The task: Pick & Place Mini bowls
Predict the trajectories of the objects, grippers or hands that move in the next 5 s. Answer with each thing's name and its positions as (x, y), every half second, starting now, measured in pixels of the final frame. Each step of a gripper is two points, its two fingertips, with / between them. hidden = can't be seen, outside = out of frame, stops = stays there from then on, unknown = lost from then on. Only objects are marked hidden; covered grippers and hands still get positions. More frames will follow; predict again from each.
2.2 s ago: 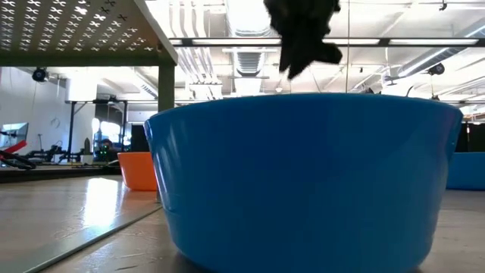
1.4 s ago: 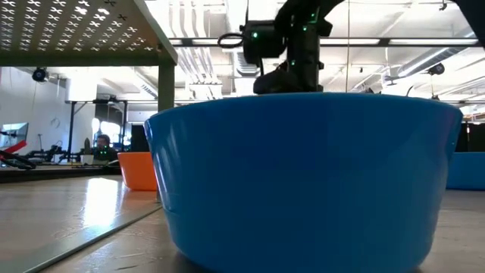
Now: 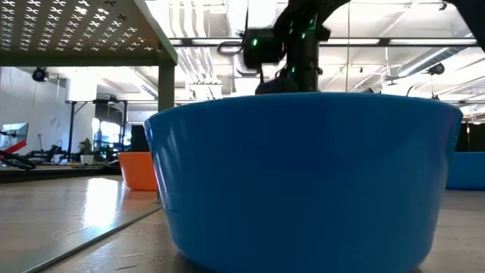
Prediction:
small red bowl: hidden hidden (245, 61) (239, 53) (237, 50) (235, 48) (234, 50) (236, 53) (234, 56) (226, 52) (207, 34)
robot's left gripper: (136, 21)/(139, 20) (161, 3)/(164, 2) outside (214, 10)/(219, 10) (212, 15)/(217, 15) (214, 22)/(220, 22) (212, 28)/(218, 28) (214, 38)/(219, 37) (215, 45)/(215, 45) (215, 43)/(215, 43) (195, 38)/(195, 38)
robot's right gripper: (297, 148)/(297, 148) (288, 85)/(288, 85) (265, 57)/(265, 57) (259, 49)/(259, 49) (258, 48)/(259, 48) (257, 46)/(257, 46) (256, 45)/(256, 45) (256, 46)/(256, 46) (256, 46)/(256, 46) (252, 42)/(258, 46) (265, 2)/(272, 13)

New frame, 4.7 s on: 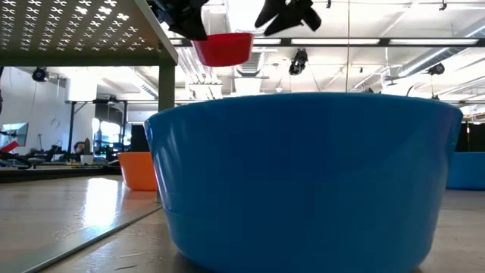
small red bowl: (223, 49) (192, 21) (156, 4) (126, 1) (102, 3) (78, 5) stops
robot's left gripper: (207, 41)/(207, 41) (187, 31)/(187, 31) (173, 3)/(173, 3) outside (150, 6)/(150, 6) outside outside outside outside outside (150, 59)/(152, 54)
robot's right gripper: (257, 27)/(264, 34) outside outside outside outside outside outside outside outside outside outside

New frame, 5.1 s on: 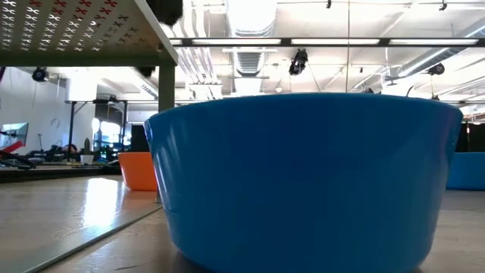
small orange bowl: (154, 171) (154, 171) (154, 171) (154, 171) (154, 171) (148, 156) (122, 86) (78, 23) hidden hidden hidden
robot's left gripper: (148, 73)/(152, 70) (143, 125)/(149, 123) (145, 141)/(151, 139) (140, 155)/(146, 154) (135, 165)/(139, 164) (135, 152)/(135, 152) (109, 91)/(109, 91) (77, 33)/(77, 33) outside outside outside

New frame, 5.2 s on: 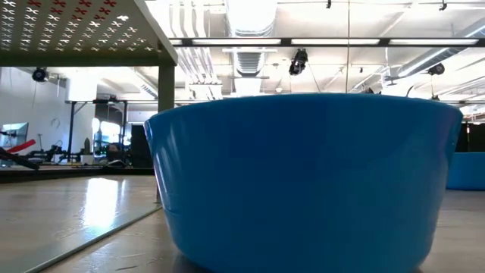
robot's right gripper: outside outside outside outside outside outside outside outside outside outside/(289, 10) (296, 87)/(306, 92)

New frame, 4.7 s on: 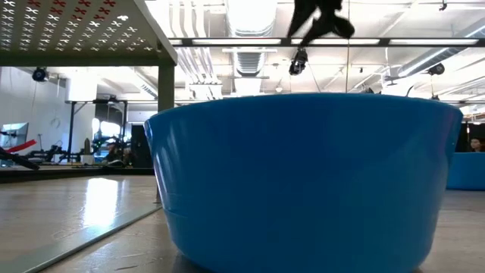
robot's right gripper: (288, 39)/(297, 48) (297, 112)/(307, 115) (296, 147)/(306, 148) (294, 169)/(303, 169) (298, 167)/(298, 167) (280, 140)/(280, 140) (262, 129)/(262, 129) (245, 146)/(245, 146) (244, 164)/(244, 164) (242, 160)/(239, 160) (234, 127)/(230, 127)

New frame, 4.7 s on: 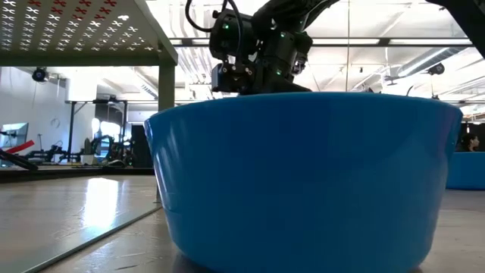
robot's left gripper: outside outside outside (172, 29)/(175, 28) (190, 79)/(196, 77) (191, 118)/(198, 118) (200, 143)/(207, 143) (196, 155)/(202, 156) (192, 167)/(197, 168) (200, 142)/(200, 142) (190, 78)/(190, 78)
robot's right gripper: (242, 159)/(237, 158) (236, 95)/(232, 97) (254, 12)/(253, 15) outside outside outside stops

